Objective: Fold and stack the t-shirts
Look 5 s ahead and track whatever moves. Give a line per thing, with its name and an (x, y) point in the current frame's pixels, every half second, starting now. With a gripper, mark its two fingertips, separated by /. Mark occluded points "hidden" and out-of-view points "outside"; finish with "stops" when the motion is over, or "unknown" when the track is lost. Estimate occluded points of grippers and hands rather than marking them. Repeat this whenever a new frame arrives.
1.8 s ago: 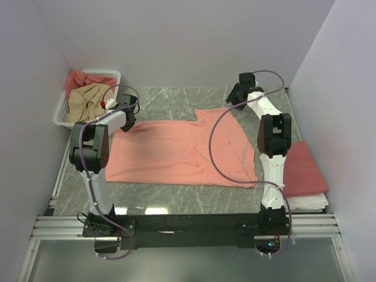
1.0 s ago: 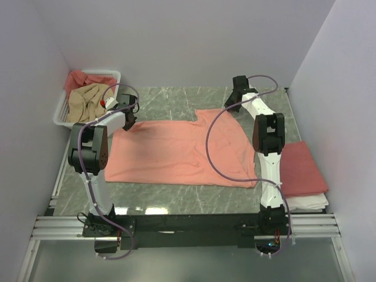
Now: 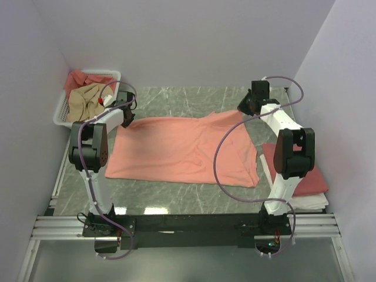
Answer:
salmon pink t-shirt: (183, 150) (183, 153) (183, 157) (183, 159) stops
robot's left gripper: (127, 122)/(127, 122) (123, 123)/(123, 123) (121, 131)/(121, 131) (119, 135)/(119, 135) (119, 141)/(119, 141) (116, 150)/(117, 146) (117, 151)/(118, 149) (125, 148)/(127, 144) (130, 131)/(135, 126) (132, 140)/(137, 137) (132, 142)/(137, 139)
robot's right gripper: (239, 109)/(239, 109) (243, 119)/(243, 119) (245, 132)/(245, 132) (246, 140)/(246, 140) (246, 149)/(246, 149) (244, 155)/(244, 155) (243, 154)/(243, 154) (240, 157)/(245, 161) (221, 144)/(227, 146) (216, 163)/(222, 165) (219, 138)/(225, 140)

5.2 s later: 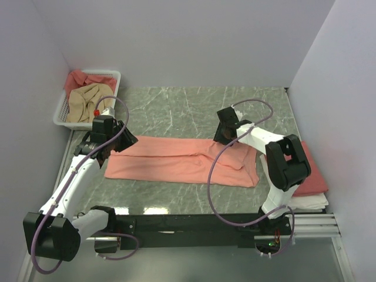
robot's left gripper: (132, 142)/(137, 139) (132, 142)/(137, 139) (133, 142)/(137, 140) (133, 143)/(138, 140) (133, 143)/(138, 141) (133, 143)/(138, 141) (136, 145)/(141, 142) (176, 155)/(182, 153) (183, 154)/(188, 152) (184, 154)/(189, 153) (193, 160)/(198, 159)
robot's right gripper: (217, 141)/(223, 143) (212, 138)/(218, 140) (215, 141)/(215, 141) (212, 141)/(217, 142) (213, 146)/(213, 146) (207, 156)/(207, 156) (201, 160)/(204, 161) (233, 141)/(237, 143) (220, 154)/(223, 154) (217, 167)/(220, 167) (229, 163)/(232, 164)

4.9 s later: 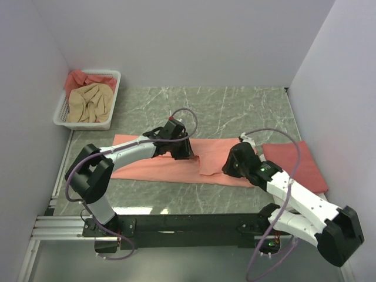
salmon pink t-shirt: (183, 161) (183, 161) (183, 161) (183, 161) (183, 161) (183, 161) (183, 161) (183, 161) (185, 163) (183, 168) (178, 170)
robot's left gripper: (189, 158)/(194, 157) (196, 162)/(200, 162) (198, 161)/(202, 160) (207, 162)/(210, 162) (207, 170)/(210, 170) (204, 171)/(207, 171) (173, 158)/(177, 157) (160, 165)/(164, 164) (170, 171)/(173, 170) (186, 192)/(190, 190) (198, 165)/(201, 163)
robot's right gripper: (223, 169)/(227, 169) (232, 155)/(234, 156) (234, 172)/(236, 172) (235, 174)/(237, 175) (233, 175)/(234, 176) (233, 179)/(235, 180) (233, 162)/(237, 165) (228, 163)/(232, 165) (221, 150)/(226, 152) (206, 133)/(210, 133) (198, 123)/(204, 123)

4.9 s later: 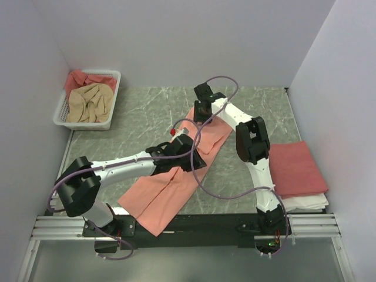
salmon pink t-shirt: (179, 170) (177, 169) (184, 167) (194, 160) (199, 153) (199, 153) (201, 153) (208, 151) stops
robot's left gripper: (202, 167)/(205, 165) (172, 181)/(175, 180) (176, 194)/(178, 193) (208, 180)/(211, 179) (213, 163)/(216, 162) (188, 179)/(190, 179) (193, 190)/(195, 190) (207, 188)/(210, 188) (202, 177)/(206, 176) (173, 181)/(178, 180) (169, 187)/(173, 187)
robot's right gripper: (196, 124)/(202, 124) (201, 135)/(207, 137) (200, 136)/(206, 137) (206, 115)/(212, 116) (208, 112)/(215, 114) (216, 105)/(221, 107) (222, 119)/(223, 119) (228, 115)/(230, 115) (229, 104)/(235, 107) (228, 161)/(234, 164) (227, 187)/(232, 189)

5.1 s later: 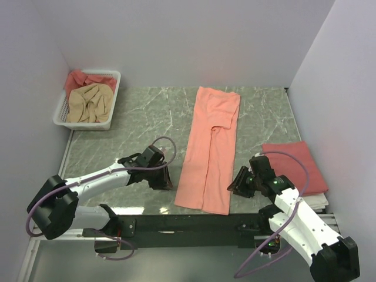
salmon pink t-shirt: (210, 151) (210, 151) (210, 151) (210, 151) (210, 151) (210, 148) (212, 138) (212, 132) (213, 129) stops
robot's left gripper: (169, 189)/(173, 188) (171, 195)/(175, 194) (173, 204)/(178, 203) (175, 203)/(179, 203) (176, 205)/(176, 205) (179, 197)/(179, 197) (193, 167)/(193, 167) (194, 139)/(194, 139) (193, 130)/(193, 130) (193, 129)/(193, 129) (195, 126)/(195, 126)
robot's right gripper: (228, 189)/(233, 192) (230, 204)/(235, 208) (228, 213)/(233, 217) (223, 211)/(227, 214) (225, 214)/(225, 214) (225, 201)/(225, 201) (225, 169)/(225, 169) (231, 151)/(231, 151) (234, 138)/(234, 138) stops

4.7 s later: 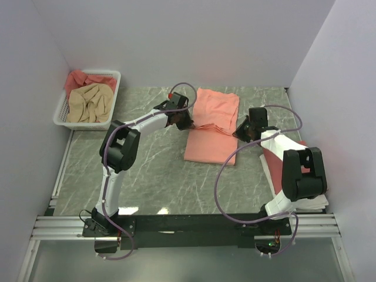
salmon pink t-shirt: (213, 127) (213, 126) (213, 126) (213, 126) (213, 127) (214, 127) (213, 127) (212, 127) (212, 127) (207, 133) (196, 144)
robot's left gripper: (194, 127)/(194, 127) (195, 125)/(195, 125) (190, 121)/(194, 119) (198, 143)/(198, 143) (198, 156)/(198, 156) (193, 158)/(193, 158) (192, 138)/(193, 137) (186, 130)/(192, 129) (190, 124)/(193, 124) (187, 131)/(187, 131) (172, 148)/(172, 148)
robot's right gripper: (234, 134)/(234, 134) (234, 133)/(234, 133) (233, 122)/(239, 128) (222, 142)/(226, 145) (221, 155)/(225, 158) (232, 161)/(236, 164) (235, 147)/(240, 150) (233, 137)/(238, 140) (231, 140)/(236, 143) (227, 141)/(232, 144) (213, 160)/(219, 162)

